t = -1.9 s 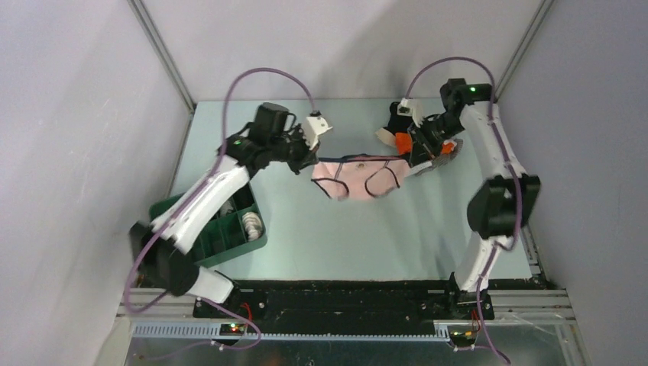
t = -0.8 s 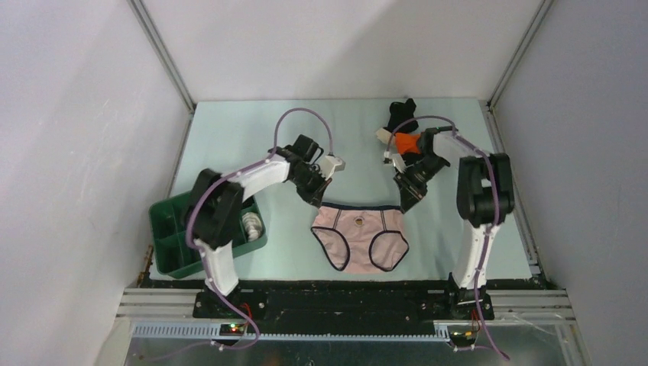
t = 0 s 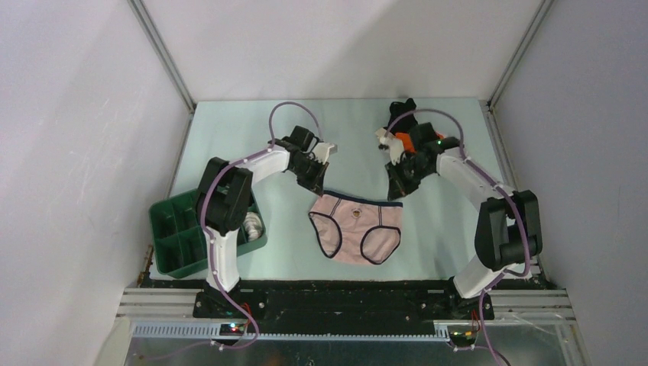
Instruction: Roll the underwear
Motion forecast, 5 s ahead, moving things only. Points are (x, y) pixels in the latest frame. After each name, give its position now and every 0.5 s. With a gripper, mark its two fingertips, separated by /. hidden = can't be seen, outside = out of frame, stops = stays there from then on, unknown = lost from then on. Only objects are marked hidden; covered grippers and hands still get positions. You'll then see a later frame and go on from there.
pink underwear with dark trim: (356, 227) (356, 228) (356, 222) (355, 220) (353, 219) (350, 217) (348, 217) stops
robot's left gripper: (323, 195)/(323, 195) (324, 197)/(324, 197) (318, 194)/(318, 194) (316, 192)/(316, 192) (310, 194)/(310, 194) (310, 192)/(310, 192) (305, 193)/(305, 193) (304, 194)/(304, 194) (304, 194)/(304, 194) (302, 192)/(302, 192) (307, 181)/(307, 181)
robot's right gripper: (390, 198)/(390, 198) (397, 216)/(397, 216) (397, 198)/(397, 198) (371, 171)/(378, 165) (318, 220)/(319, 214) (304, 214)/(305, 207) (304, 218)/(305, 212) (301, 220)/(302, 213) (299, 220)/(301, 212) (296, 217)/(296, 217) (295, 202)/(295, 202)

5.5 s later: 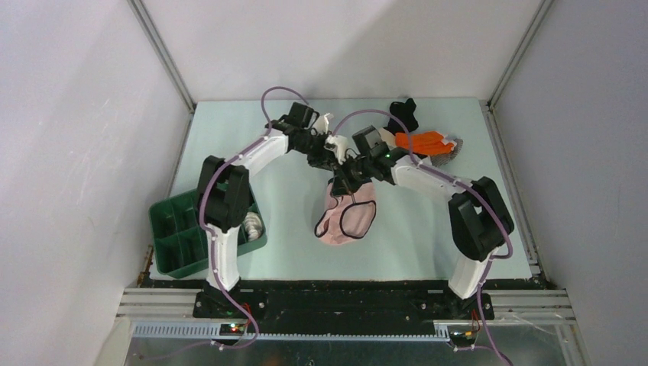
pink underwear with dark trim: (346, 211) (353, 207) (358, 206) (361, 207) (362, 207) (363, 207) (368, 206) stops
robot's left gripper: (340, 170)/(340, 170) (356, 164)/(356, 164) (370, 171)/(370, 171) (377, 178)/(377, 178) (383, 179)/(383, 179) (384, 179)/(384, 179) (390, 180)/(392, 180) (389, 170)/(401, 175) (356, 202)/(360, 204) (358, 212)/(361, 213) (366, 212)/(367, 213)
robot's right gripper: (331, 195)/(331, 195) (351, 190)/(351, 190) (367, 198)/(367, 198) (379, 204)/(379, 204) (383, 206)/(383, 206) (381, 204)/(381, 204) (388, 209)/(393, 208) (414, 193)/(426, 198) (396, 182)/(407, 186) (386, 181)/(386, 181) (395, 189)/(395, 189)

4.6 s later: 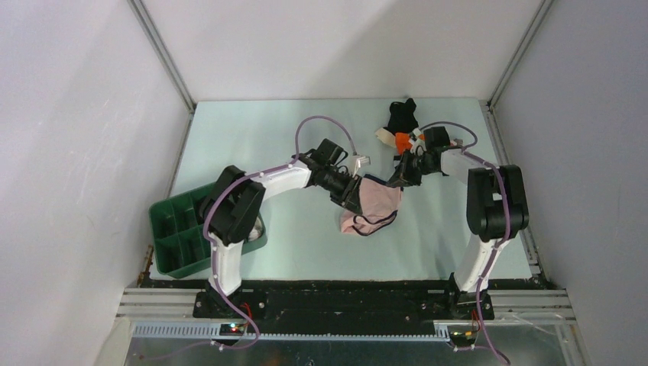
robot's left gripper: (360, 213)/(362, 214) (366, 214)/(368, 215) (360, 230)/(362, 231) (359, 232)/(362, 233) (358, 222)/(362, 224) (356, 236)/(359, 237) (347, 231)/(351, 235) (339, 222)/(342, 224) (344, 228)/(348, 231) (323, 199)/(327, 206) (329, 177)/(336, 195)
robot's right gripper: (388, 184)/(388, 184) (394, 190)/(394, 190) (391, 192)/(391, 192) (391, 190)/(391, 190) (388, 184)/(388, 184) (389, 190)/(389, 190) (384, 187)/(385, 187) (374, 184)/(374, 184) (374, 184)/(374, 184) (384, 198)/(384, 198) (395, 172)/(414, 152)

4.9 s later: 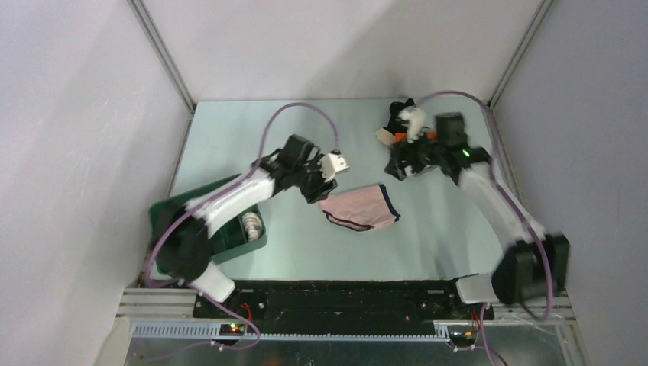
pink underwear with dark trim: (360, 207) (360, 208) (359, 208) (358, 214) (356, 219) stops
robot's left gripper: (322, 183)/(328, 197) (337, 196)/(344, 212) (304, 191)/(315, 203) (295, 185)/(308, 196) (296, 192)/(306, 206) (341, 228)/(339, 241) (360, 232)/(356, 246) (363, 239)/(358, 251) (363, 244)/(358, 255) (362, 240)/(359, 247) (360, 244)/(360, 244)
robot's right gripper: (385, 170)/(403, 156) (385, 204)/(387, 189) (374, 220)/(373, 219) (370, 234)/(369, 233) (368, 245)/(366, 240) (398, 230)/(397, 219) (393, 244)/(390, 234) (393, 249)/(390, 242) stops

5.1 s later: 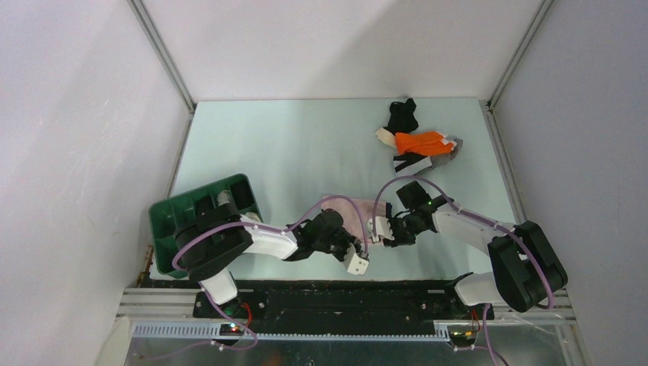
robot's left gripper: (360, 244)/(360, 244) (356, 242)/(356, 242) (359, 234)/(359, 234) (364, 220)/(364, 220) (367, 209)/(367, 209) (363, 202)/(364, 208) (345, 174)/(355, 184) (328, 224)/(337, 227) (329, 209)/(333, 210) (324, 181)/(329, 182) (333, 189)/(341, 202)
robot's right gripper: (390, 245)/(388, 240) (390, 242)/(390, 242) (394, 244)/(394, 244) (397, 226)/(397, 226) (398, 219)/(398, 219) (398, 217)/(401, 213) (388, 202)/(394, 192) (389, 211)/(393, 205) (391, 216)/(393, 214) (372, 229)/(377, 227) (379, 218)/(392, 214)

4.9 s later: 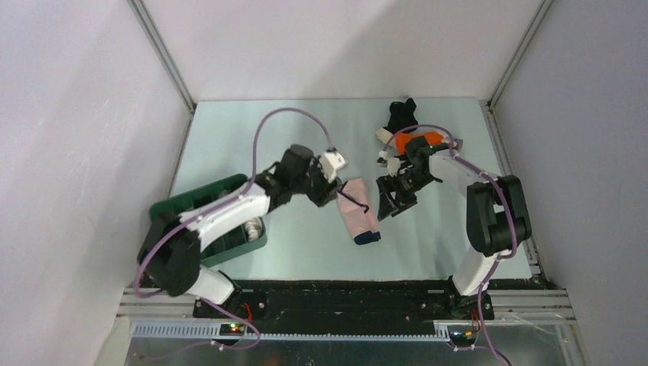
robot's left gripper: (328, 184)/(337, 196) (334, 224)/(336, 240) (346, 224)/(343, 240) (357, 248)/(350, 259) (355, 244)/(349, 255) (358, 241)/(353, 247) (358, 244)/(358, 244) stops
robot's right gripper: (378, 219)/(390, 215) (368, 229)/(383, 227) (368, 232)/(374, 232) (369, 237)/(371, 238) (369, 238)/(371, 238) (368, 238)/(370, 239) (367, 234)/(374, 235) (374, 241)/(380, 215) (366, 258)/(365, 236) (363, 249)/(363, 237) (365, 249)/(365, 236)

